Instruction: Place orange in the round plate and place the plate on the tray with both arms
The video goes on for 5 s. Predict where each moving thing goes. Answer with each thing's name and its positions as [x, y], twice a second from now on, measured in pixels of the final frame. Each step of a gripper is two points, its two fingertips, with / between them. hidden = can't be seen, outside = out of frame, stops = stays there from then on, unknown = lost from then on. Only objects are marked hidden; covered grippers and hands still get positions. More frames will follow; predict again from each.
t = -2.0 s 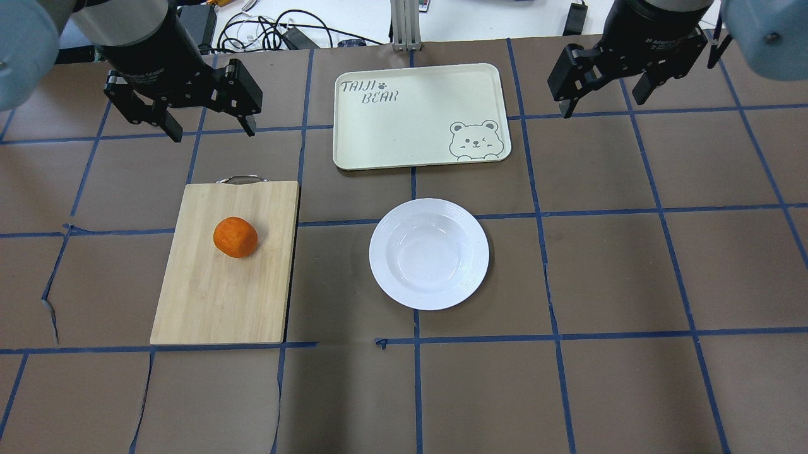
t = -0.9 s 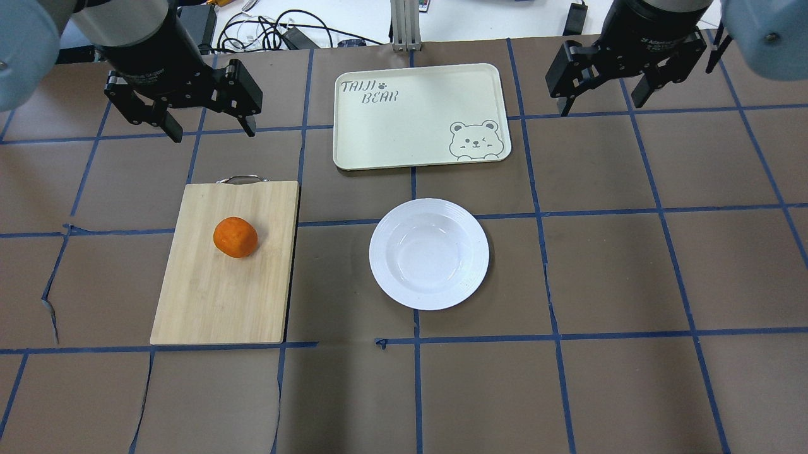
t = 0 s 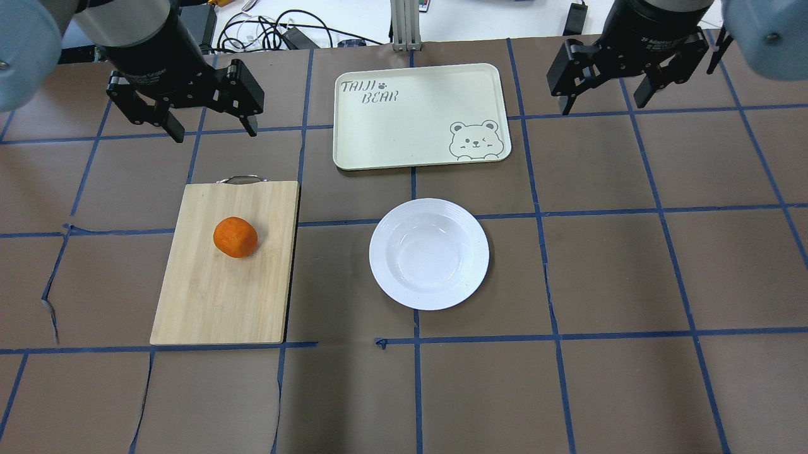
orange: [235, 237] [235, 237] [235, 237] [235, 237] [235, 237] [235, 237] [235, 237] [237, 235] [254, 228] [312, 223] [385, 233]
robot's left gripper: [183, 139]/[250, 132] [183, 139]/[250, 133] [184, 142]/[251, 136] [190, 158]/[254, 152] [183, 211]/[239, 208] [183, 227]/[228, 241] [211, 224]/[245, 247] [227, 226]/[255, 246] [239, 223]/[267, 237] [297, 216]/[331, 222] [371, 235]/[407, 232]

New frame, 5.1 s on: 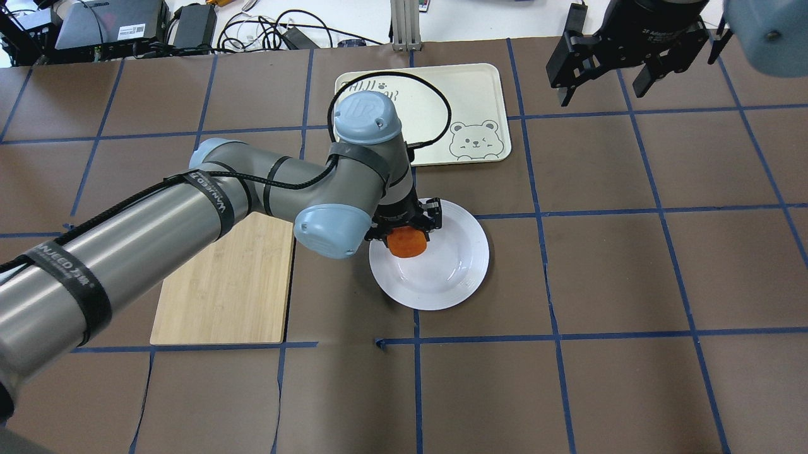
orange: [407, 238] [422, 250] [424, 252] [424, 252] [424, 252] [424, 252] [424, 252] [424, 252] [420, 243] [404, 209] [408, 167]
white round plate: [429, 253] [429, 253] [429, 253] [429, 253] [429, 253] [429, 253] [429, 253] [429, 253] [428, 247] [418, 226] [420, 185]
robot's left gripper: [389, 242]/[424, 236] [407, 253]/[446, 244] [390, 215]/[438, 204] [320, 163]/[376, 149] [273, 151]/[336, 135] [214, 144]/[282, 138] [191, 137]/[259, 127] stops
robot's right gripper: [564, 99]/[633, 92] [557, 94]/[624, 87] [550, 113]/[614, 107] [497, 164]/[548, 166] [453, 216]/[494, 223] [450, 231]/[488, 236] [450, 250]/[487, 257] [450, 257]/[479, 263] [458, 259]/[464, 261] [451, 237]/[454, 238] [452, 181]/[455, 183]

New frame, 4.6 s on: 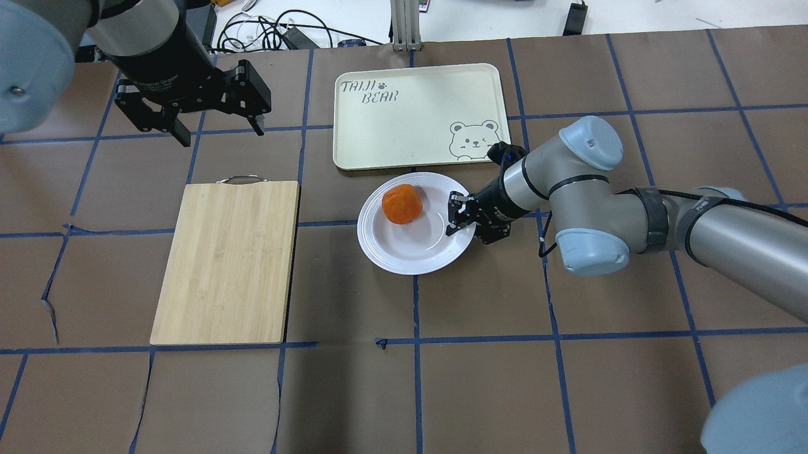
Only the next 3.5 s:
orange: [401, 204] [409, 161] [416, 117] [418, 97] [413, 110] [414, 115] stops
white round plate: [417, 223] [421, 179] [424, 135] [426, 111] stops
robot's right gripper: [450, 232]/[453, 233] [454, 169]/[457, 171] [456, 122]/[459, 124] [456, 118]/[460, 121] [468, 101]/[491, 114] [528, 81]/[571, 87] [539, 60]/[595, 58] [535, 103]/[596, 94]

